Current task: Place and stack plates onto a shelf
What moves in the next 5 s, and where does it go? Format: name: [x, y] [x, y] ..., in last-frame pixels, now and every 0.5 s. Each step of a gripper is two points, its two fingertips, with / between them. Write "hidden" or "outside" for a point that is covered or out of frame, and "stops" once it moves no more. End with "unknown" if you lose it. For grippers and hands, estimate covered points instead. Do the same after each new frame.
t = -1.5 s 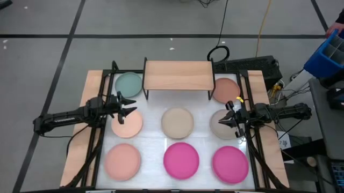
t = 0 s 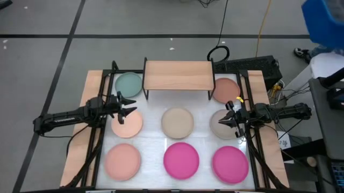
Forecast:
beige plate: [177, 123] [177, 123] [177, 123] [177, 123] [177, 123] [177, 123] [177, 123] [179, 122] [185, 118] [190, 115] [176, 126]
robot's right gripper: [218, 123]/[217, 122] [218, 123]/[217, 122] [218, 122]/[218, 122] [229, 104]/[229, 103] [222, 100]/[222, 100] [207, 111]/[207, 108] [193, 127]/[193, 119] [191, 137]/[189, 129] [190, 133]/[189, 127] [190, 130]/[190, 130] [181, 130]/[181, 130]

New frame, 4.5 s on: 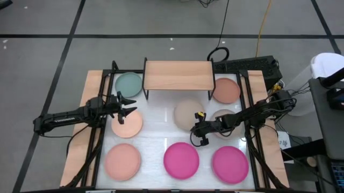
beige plate: [190, 115] [176, 126] [173, 127] [173, 127] [174, 124] [177, 115] [179, 92] [187, 70] [192, 65] [194, 71] [193, 73]
robot's left gripper: [136, 102]/[137, 108] [136, 102]/[137, 108] [136, 102]/[137, 108] [136, 102]/[137, 108] [136, 102]/[137, 108] [136, 102]/[137, 108] [136, 101]/[137, 107] [133, 97]/[134, 103] [128, 88]/[130, 93] [130, 89]/[132, 95] [130, 90]/[132, 95]
robot's right gripper: [190, 130]/[190, 130] [181, 130]/[181, 130] [186, 125]/[186, 125] [189, 135]/[186, 129] [189, 134]/[187, 130] [184, 133]/[184, 133] [185, 100]/[185, 100] [191, 78]/[191, 78] [190, 84]/[190, 84] [193, 87]/[193, 87] [193, 89]/[193, 86]

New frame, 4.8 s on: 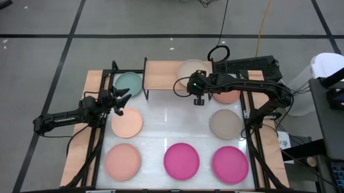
magenta plate: [181, 161] [181, 161] [181, 161] [181, 161] [181, 161] [181, 161] [181, 161] [183, 127] [185, 93] [196, 72] [194, 67]
robot's left gripper: [130, 90]/[132, 95] [131, 90]/[132, 96] [136, 99]/[136, 105] [154, 125]/[151, 132] [163, 157]/[158, 160] [167, 161]/[162, 163] [167, 158]/[164, 159] [168, 151]/[168, 151] [173, 107]/[173, 107] [184, 86]/[184, 86] [183, 79]/[183, 80]
robot's right gripper: [193, 89]/[193, 87] [192, 90]/[193, 85] [190, 87]/[192, 81] [192, 91]/[193, 84] [191, 93]/[192, 86] [191, 93]/[192, 86] [191, 92]/[192, 85] [188, 93]/[190, 86] [205, 77]/[208, 69] [203, 80]/[206, 72] [203, 81]/[205, 73]

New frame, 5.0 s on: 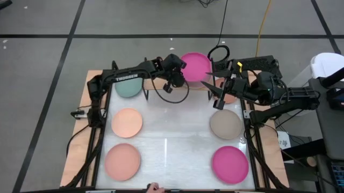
magenta plate: [230, 165] [230, 165] [230, 165] [230, 165] [230, 165] [230, 165] [230, 165] [229, 165] [226, 167] [223, 169] [201, 156]
robot's left gripper: [183, 79]/[183, 80] [185, 80]/[184, 82] [185, 73]/[183, 78] [164, 63]/[164, 70] [147, 72]/[148, 80] [148, 93]/[148, 99] stops
robot's right gripper: [203, 81]/[205, 73] [203, 81]/[205, 73] [203, 81]/[206, 73] [205, 85]/[207, 77] [192, 107]/[192, 100] [202, 129]/[201, 124] [215, 153]/[213, 148] [218, 154]/[217, 149] [220, 151]/[219, 147] [221, 151]/[221, 151] [204, 139]/[204, 139]

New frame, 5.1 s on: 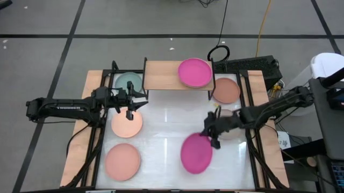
magenta plate: [196, 153] [188, 102] [188, 76] [190, 68] [193, 73] stops
robot's right gripper: [199, 134]/[199, 134] [201, 89]/[201, 89] [204, 62]/[204, 62] [206, 61]/[206, 61] [206, 63]/[207, 62] [196, 62]/[199, 58] [189, 76]/[191, 73] [188, 86]/[188, 85] [188, 86]/[189, 85] [188, 83]/[189, 82] [192, 84]/[193, 83]

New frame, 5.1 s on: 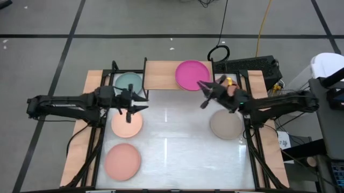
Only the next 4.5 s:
salmon pink plate: [123, 161] [123, 161] [123, 161] [123, 162] [125, 166] [143, 144] [163, 113] [181, 81] [189, 72] [189, 70]
robot's left gripper: [149, 101]/[148, 107] [135, 128]/[133, 134] [135, 143]/[132, 148] [135, 145]/[132, 150] [135, 150]/[135, 150] [146, 135]/[146, 135] [161, 94]/[161, 95] [171, 58]/[171, 58] [180, 61]/[180, 61] [180, 56]/[180, 57]
robot's right gripper: [197, 82]/[198, 81] [204, 92]/[205, 90] [202, 93]/[203, 92] [202, 94]/[203, 93] [203, 94]/[204, 93] [204, 94]/[205, 92] [209, 96]/[210, 95] [213, 94]/[214, 92] stops

